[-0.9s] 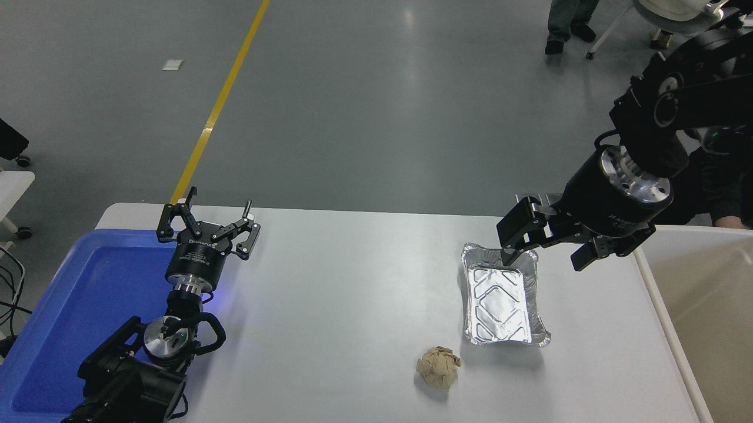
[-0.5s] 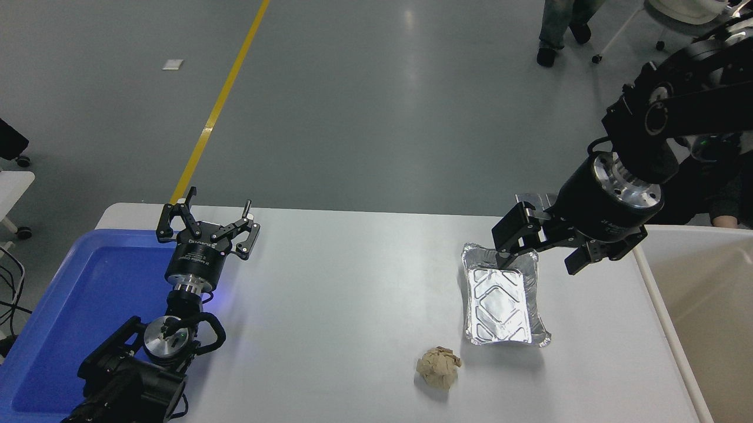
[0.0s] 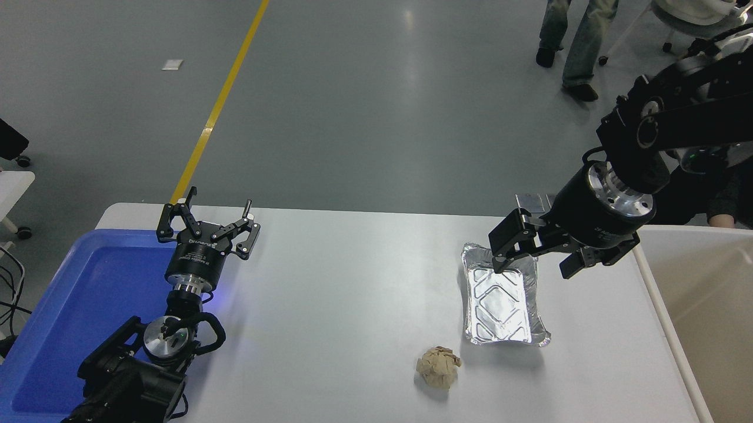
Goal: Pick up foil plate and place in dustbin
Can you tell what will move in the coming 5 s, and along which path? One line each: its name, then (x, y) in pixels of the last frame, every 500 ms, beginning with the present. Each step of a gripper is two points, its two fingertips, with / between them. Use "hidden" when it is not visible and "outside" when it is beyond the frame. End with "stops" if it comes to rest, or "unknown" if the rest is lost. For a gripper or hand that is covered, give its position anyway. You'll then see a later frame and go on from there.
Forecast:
aluminium foil tray: (502, 296) (502, 296) (502, 296) (502, 296) (502, 296) (502, 296) (504, 297) (514, 299) (518, 292) (526, 250) (559, 210)
right gripper: (498, 264)/(566, 274) (495, 254)/(561, 259) (487, 274)/(512, 282) (482, 282)/(490, 290) (487, 284)/(495, 291) (500, 291)/(507, 298) (512, 295)/(519, 304) (519, 295)/(524, 303) (525, 284)/(530, 291) (539, 235)/(542, 245) (576, 187)/(578, 203)

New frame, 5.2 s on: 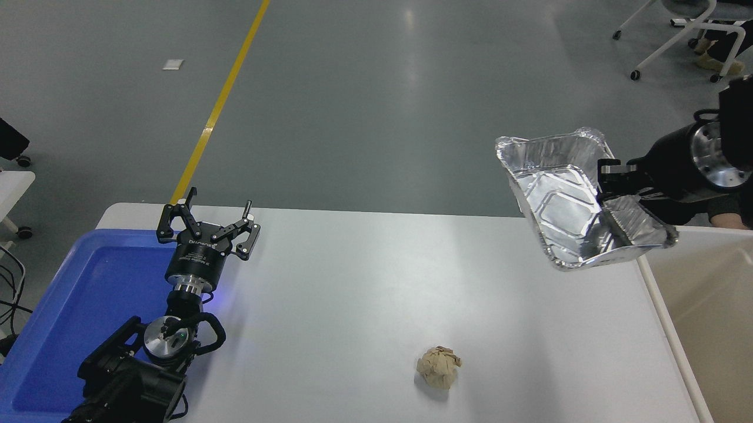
aluminium foil tray: (580, 200) (676, 176) (750, 224) (747, 280) (746, 302) hidden hidden hidden hidden hidden hidden
right gripper: (599, 173)/(601, 192) (679, 146)/(680, 166) outside outside outside outside outside outside (670, 179)/(677, 188) (597, 167)/(598, 180) (528, 208)/(554, 217)

